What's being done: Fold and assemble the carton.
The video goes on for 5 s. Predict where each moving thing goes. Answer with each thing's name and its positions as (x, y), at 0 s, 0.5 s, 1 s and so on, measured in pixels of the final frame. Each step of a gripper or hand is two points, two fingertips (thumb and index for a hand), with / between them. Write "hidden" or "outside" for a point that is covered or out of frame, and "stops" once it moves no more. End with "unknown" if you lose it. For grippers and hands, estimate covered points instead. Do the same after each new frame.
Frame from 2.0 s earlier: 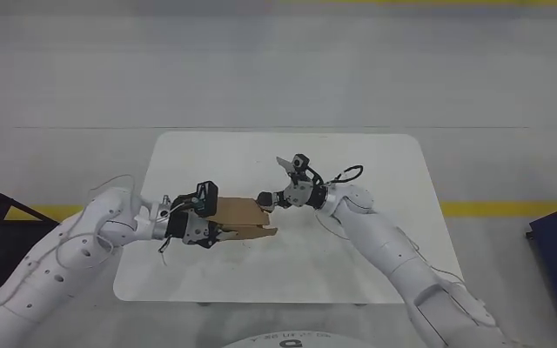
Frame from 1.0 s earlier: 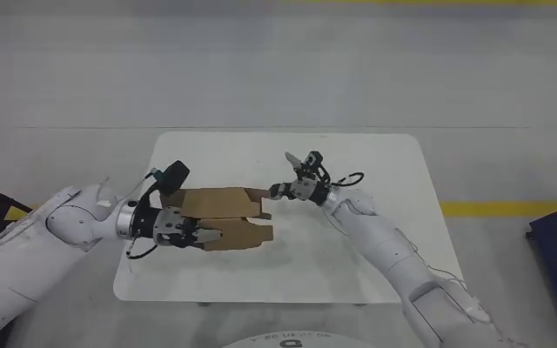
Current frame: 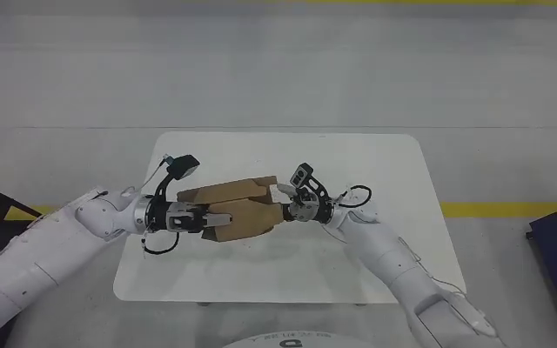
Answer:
brown cardboard carton: (233, 208) (235, 207) (226, 195) (226, 196) (225, 196) (227, 197) (229, 197) (227, 195) (230, 196) stops
robot's left gripper: (234, 219)/(234, 219) (239, 213)/(239, 213) (229, 188)/(228, 188) (224, 194)/(224, 194) (224, 195)/(224, 195) (237, 195)/(237, 195) (230, 191)/(230, 191) (232, 190)/(232, 190) (235, 194)/(235, 194) (237, 193)/(237, 193) (232, 191)/(232, 191)
robot's right gripper: (280, 183)/(262, 213) (267, 191)/(253, 222) (258, 199)/(246, 232) (266, 190)/(251, 226) (266, 189)/(250, 227) (250, 198)/(244, 228) (275, 189)/(260, 216) (271, 204)/(259, 228) (259, 202)/(252, 227) (256, 200)/(251, 225) (269, 183)/(256, 213)

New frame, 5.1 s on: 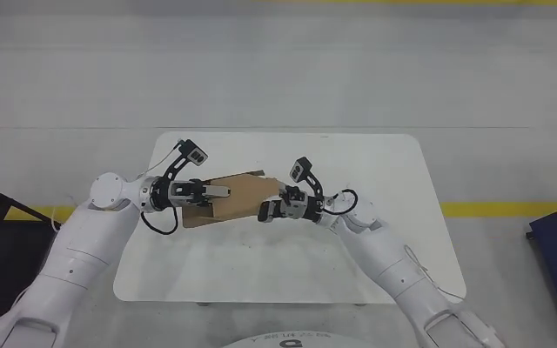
robot's left gripper: (232, 192)/(232, 192) (232, 187)/(232, 187) (236, 188)/(236, 188) (241, 190)/(241, 190) (242, 200)/(242, 201) (243, 202)/(243, 203) (246, 205)/(246, 206) (248, 209)/(248, 209) (241, 201)/(240, 202) stops
robot's right gripper: (268, 179)/(256, 210) (271, 183)/(256, 211) (250, 197)/(245, 224) (283, 170)/(266, 202) (271, 173)/(258, 209) (276, 171)/(261, 211) (263, 187)/(255, 223) (255, 194)/(250, 230) (278, 180)/(261, 215) (286, 184)/(268, 213) (262, 191)/(257, 219)

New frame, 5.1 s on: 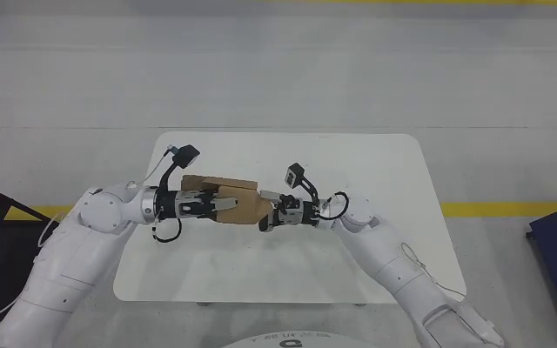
brown cardboard carton: (230, 198) (227, 197) (229, 196) (228, 194) (227, 193) (224, 192) (222, 190) (222, 189) stops
robot's left gripper: (239, 201)/(239, 202) (232, 196)/(232, 196) (234, 194)/(234, 194) (235, 193)/(235, 193) (234, 192)/(234, 192) (235, 192)/(235, 192) (233, 190)/(233, 190) (232, 188)/(232, 188) (234, 188)/(234, 188) (229, 181)/(229, 181) (232, 183)/(232, 183)
robot's right gripper: (261, 192)/(256, 220) (276, 204)/(265, 227) (258, 209)/(258, 233) (256, 202)/(253, 228) (268, 206)/(258, 230) (258, 203)/(255, 228) (250, 204)/(248, 230) (255, 206)/(253, 231) (252, 203)/(249, 229) (285, 195)/(258, 210) (269, 193)/(254, 200)

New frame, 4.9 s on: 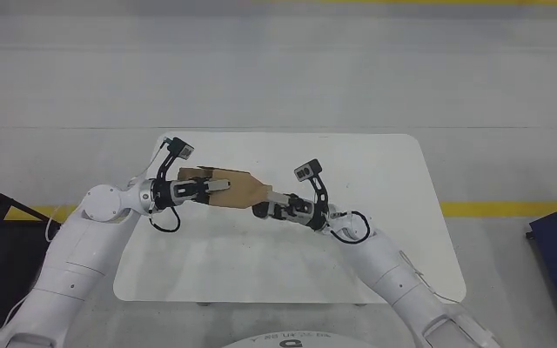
brown cardboard carton: (225, 187) (226, 185) (222, 185) (222, 185) (221, 186) (218, 186) (221, 189) (225, 192) (223, 197) (227, 202) (232, 207)
robot's left gripper: (232, 183)/(232, 183) (232, 181)/(231, 181) (229, 181)/(229, 181) (230, 181)/(229, 181) (232, 181)/(232, 181) (230, 183)/(230, 183) (231, 186)/(231, 186) (230, 185)/(230, 185) (225, 189)/(225, 189) (232, 187)/(232, 186) (239, 195)/(238, 194)
robot's right gripper: (272, 193)/(253, 202) (259, 194)/(249, 200) (251, 191)/(244, 197) (251, 191)/(245, 197) (249, 190)/(247, 197) (246, 192)/(243, 206) (242, 191)/(240, 205) (247, 191)/(243, 204) (259, 196)/(251, 207) (263, 204)/(253, 210) (266, 207)/(254, 213)

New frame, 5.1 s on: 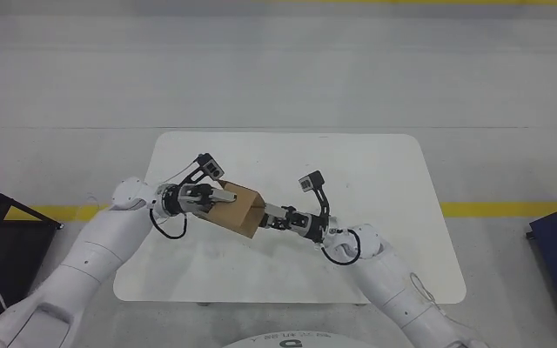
brown cardboard carton: (232, 208) (240, 204) (246, 200) (251, 197) (250, 194) (250, 194) (250, 194) (250, 194) (250, 194) (250, 194) (260, 193)
robot's left gripper: (238, 198)/(238, 197) (245, 203)/(245, 203) (250, 203)/(272, 208) (244, 179)/(286, 177) (201, 184)/(197, 173) (197, 214)/(178, 197) stops
robot's right gripper: (269, 207)/(256, 211) (327, 206)/(303, 210) (354, 221)/(325, 221) (321, 215)/(302, 221) (278, 191)/(272, 206) (276, 184)/(272, 204) (248, 162)/(256, 187) (247, 167)/(259, 188) (260, 178)/(287, 198) (255, 189)/(277, 200) (269, 190)/(270, 191)

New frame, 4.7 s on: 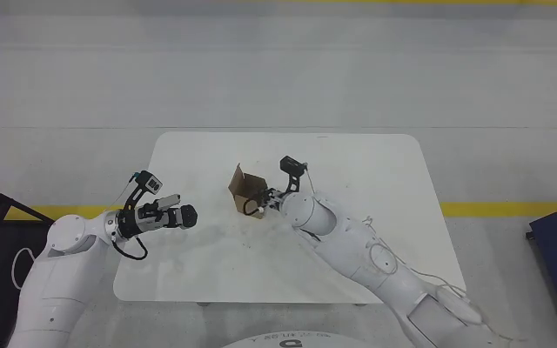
brown cardboard carton: (250, 194) (266, 193) (297, 201) (304, 203) (304, 204) (305, 203) (305, 203) (305, 204) (303, 207) (301, 202) (298, 211)
robot's right gripper: (258, 190)/(275, 198) (277, 191)/(278, 191) (314, 199)/(315, 199) (315, 193)/(332, 203) (316, 198)/(316, 198) (309, 197)/(309, 198) (308, 196)/(309, 197) (305, 204)/(305, 204) (304, 206)/(304, 206) (299, 204)/(300, 204) (295, 218)/(295, 218)

